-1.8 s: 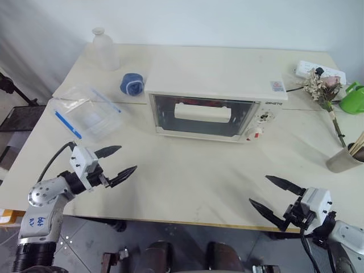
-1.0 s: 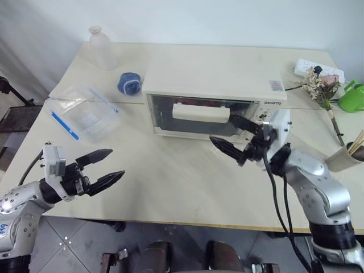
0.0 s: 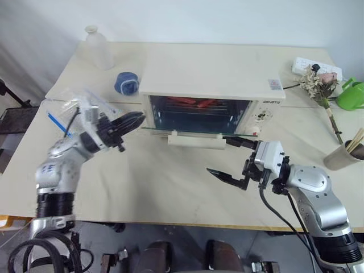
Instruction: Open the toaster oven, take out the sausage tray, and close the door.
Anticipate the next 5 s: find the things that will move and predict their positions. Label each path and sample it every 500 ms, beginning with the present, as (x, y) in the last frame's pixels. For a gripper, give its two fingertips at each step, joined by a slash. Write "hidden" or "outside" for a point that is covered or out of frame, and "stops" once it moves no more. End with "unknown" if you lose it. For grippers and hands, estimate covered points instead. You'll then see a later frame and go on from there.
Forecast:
glass oven door with white handle: (198, 134) (206, 146) (195, 158) (191, 161) (189, 161) (187, 160) (185, 159) (189, 159) stops
metal baking tray: (196, 101) (205, 104) (195, 103) (191, 102) (189, 102) (186, 103) (184, 110) (192, 138) (193, 145) (191, 151) (191, 155)
red sausage: (181, 100) (189, 102) (179, 101) (176, 102) (174, 101) (170, 102) (167, 110) (172, 140) (172, 149) (169, 156) (165, 161)
red sausage: hidden hidden hidden hidden hidden hidden (183, 103) (188, 129) (186, 133) (183, 138) (182, 143)
red sausage: (209, 101) (218, 103) (207, 102) (203, 102) (201, 102) (199, 103) (200, 110) (208, 137) (209, 143) (207, 147) (206, 151)
left gripper: (143, 113)/(146, 117) (164, 133)/(164, 135) (164, 154)/(165, 157) (138, 151)/(149, 166) (137, 143)/(150, 162) (143, 129)/(156, 148) (150, 109)/(160, 126) (140, 124)/(151, 134) (152, 141)/(153, 146) (156, 148)/(154, 151) (155, 151)/(154, 154)
right gripper: (222, 139)/(206, 168) (234, 156)/(221, 185) (246, 135)/(229, 162) (217, 109)/(209, 121) (204, 107)/(202, 112) (200, 111)/(200, 114) (198, 122)/(198, 125) (206, 151)/(208, 156) (208, 159)/(210, 163) (207, 163)/(210, 167) (207, 167)/(210, 171)

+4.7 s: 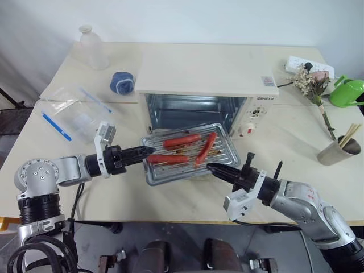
glass oven door with white handle: (191, 159) (191, 159) (191, 159) (191, 159) (191, 159) (191, 159) (191, 159) (191, 159) (191, 159) (192, 150) (196, 127)
metal baking tray: (191, 154) (191, 157) (191, 160) (195, 159) (194, 159) (158, 173) (107, 174) (101, 172) (94, 170) (91, 169) (94, 171)
red sausage: (168, 159) (164, 163) (160, 168) (160, 173) (156, 179) (126, 195) (93, 209) (89, 207) (85, 206) stops
red sausage: (182, 140) (182, 144) (182, 147) (187, 147) (183, 163) (149, 176) (99, 182) (91, 183) (82, 183) (79, 184) (82, 186)
red sausage: (206, 149) (206, 152) (207, 156) (212, 154) (213, 149) (176, 161) (114, 154) (106, 153) (98, 152) (95, 151) (98, 153)
left gripper: (156, 149)/(154, 152) (155, 153)/(153, 156) (154, 156)/(153, 159) (157, 161)/(156, 164) (151, 166)/(150, 169) (120, 184)/(119, 188) (81, 205)/(82, 208) (77, 205)/(78, 208) (72, 205)/(74, 208) stops
right gripper: (206, 165)/(209, 169) (207, 169)/(210, 173) (207, 172)/(211, 177) (209, 169)/(212, 181) (221, 151)/(208, 185) (240, 143)/(229, 174) (255, 162)/(250, 170) (250, 161)/(246, 167) (244, 160)/(243, 163) (241, 157)/(241, 160) (238, 134)/(238, 136)

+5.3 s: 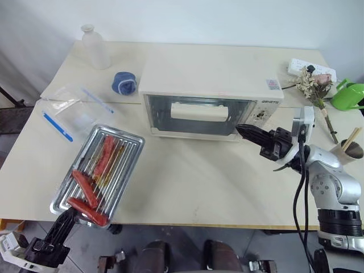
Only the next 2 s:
metal baking tray: (99, 175) (144, 175) (185, 176) (202, 178) (200, 178)
red sausage: (88, 212) (120, 201) (152, 190) (170, 183) (168, 183)
red sausage: (85, 189) (126, 181) (165, 175) (188, 175) (192, 179)
red sausage: (105, 156) (158, 168) (202, 178) (221, 191) (220, 193)
left gripper: (74, 208)/(76, 211) (111, 193)/(111, 196) (148, 177)/(147, 180) (170, 170)/(168, 172) (157, 166)/(155, 168)
right gripper: (236, 126)/(236, 128) (256, 154)/(250, 172) (270, 176)/(257, 204) (273, 183)/(258, 210) (274, 183)/(260, 210)

